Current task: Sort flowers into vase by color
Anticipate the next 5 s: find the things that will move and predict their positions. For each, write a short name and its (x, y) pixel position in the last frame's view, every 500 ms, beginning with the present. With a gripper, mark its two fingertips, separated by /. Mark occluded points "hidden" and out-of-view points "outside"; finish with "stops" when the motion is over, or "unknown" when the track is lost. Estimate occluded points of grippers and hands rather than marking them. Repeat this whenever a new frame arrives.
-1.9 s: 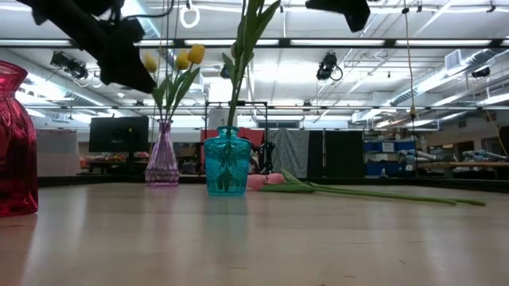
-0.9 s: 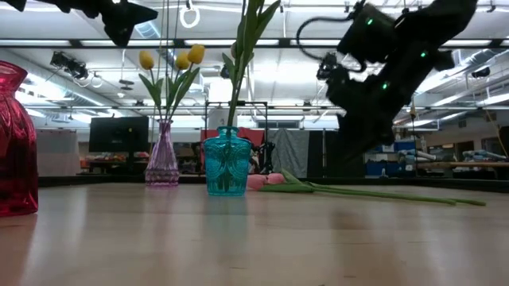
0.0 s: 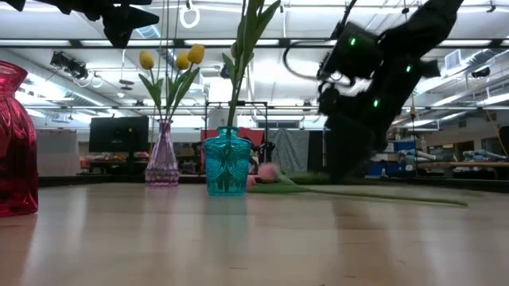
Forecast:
pink tulip: (330, 179) (324, 89) (318, 0) (278, 0) (267, 0) (266, 0) hidden hidden (68, 0) (70, 0) (73, 0)
red glass vase: (2, 145) (2, 145) (2, 145) (2, 145) (2, 145) (2, 145) (2, 145) (2, 145) (2, 145) (8, 145) (19, 147)
robot's left gripper: (158, 19)/(151, 1) outside outside outside outside outside outside outside outside outside outside
robot's right gripper: (333, 182)/(333, 182) (317, 25)/(317, 25) outside outside outside outside outside outside outside stops

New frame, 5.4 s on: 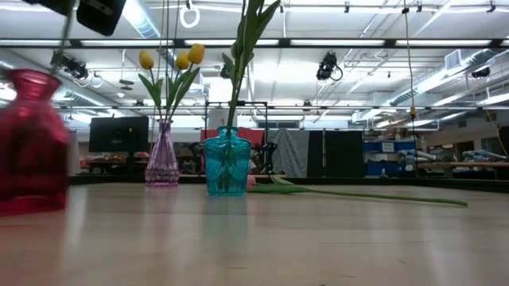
pink tulip: (76, 0) (119, 10) (137, 34) (140, 47) stops
pink tulip: (320, 191) (320, 191) (320, 191) (320, 191) (320, 191) (320, 191) (320, 191) (315, 97) (314, 25) (318, 0) hidden
red glass vase: (28, 148) (112, 156) (121, 157) stops
robot's left gripper: outside (127, 27)/(127, 27) (135, 63)/(134, 62) (136, 55)/(122, 45) (141, 23)/(135, 12) (142, 19)/(137, 7) (142, 20)/(137, 8) (146, 8)/outside outside outside outside
robot's right gripper: outside outside outside outside (329, 119)/(333, 122) (317, 178)/(321, 177) (307, 194)/(310, 193) (314, 148)/(314, 148) outside outside outside

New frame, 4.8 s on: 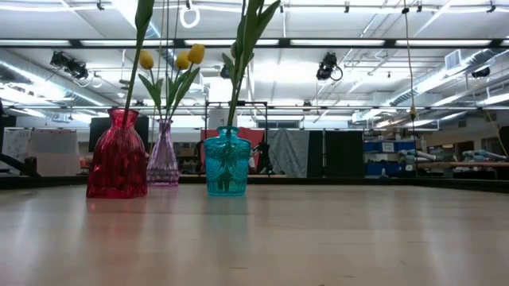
pink tulip: hidden hidden hidden hidden hidden hidden hidden hidden (130, 0) (131, 0) (120, 46)
tall tulip with green leaves: (243, 56) (243, 56) (243, 56) (243, 56) (229, 55) (218, 54) stops
robot's left gripper: outside outside outside outside outside outside outside outside outside (131, 29)/(130, 29) (118, 73)/(113, 68)

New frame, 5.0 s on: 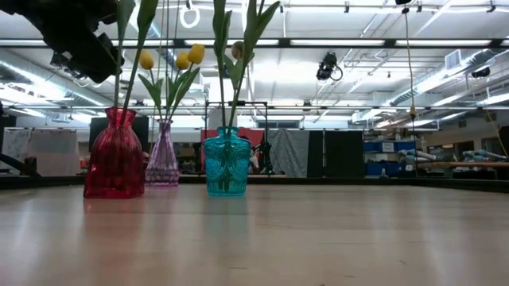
robot's left gripper: (118, 73)/(113, 68) (122, 38)/(109, 23) (95, 72)/(72, 56) (91, 76)/(69, 61) (23, 97)/(4, 77) outside outside outside outside (104, 3)/outside (101, 15)/outside

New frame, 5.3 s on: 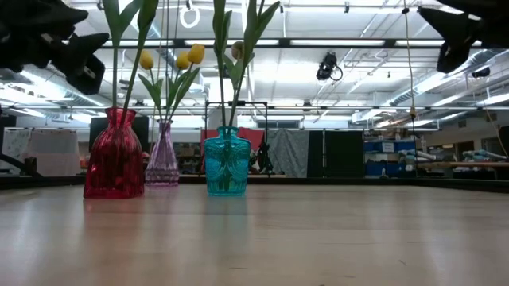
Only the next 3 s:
robot's left gripper: (104, 35)/(84, 15) (110, 56)/(91, 40) (122, 53)/(110, 43) stops
robot's right gripper: outside/(420, 12) (415, 23)/(411, 33) (407, 49)/(408, 58) stops

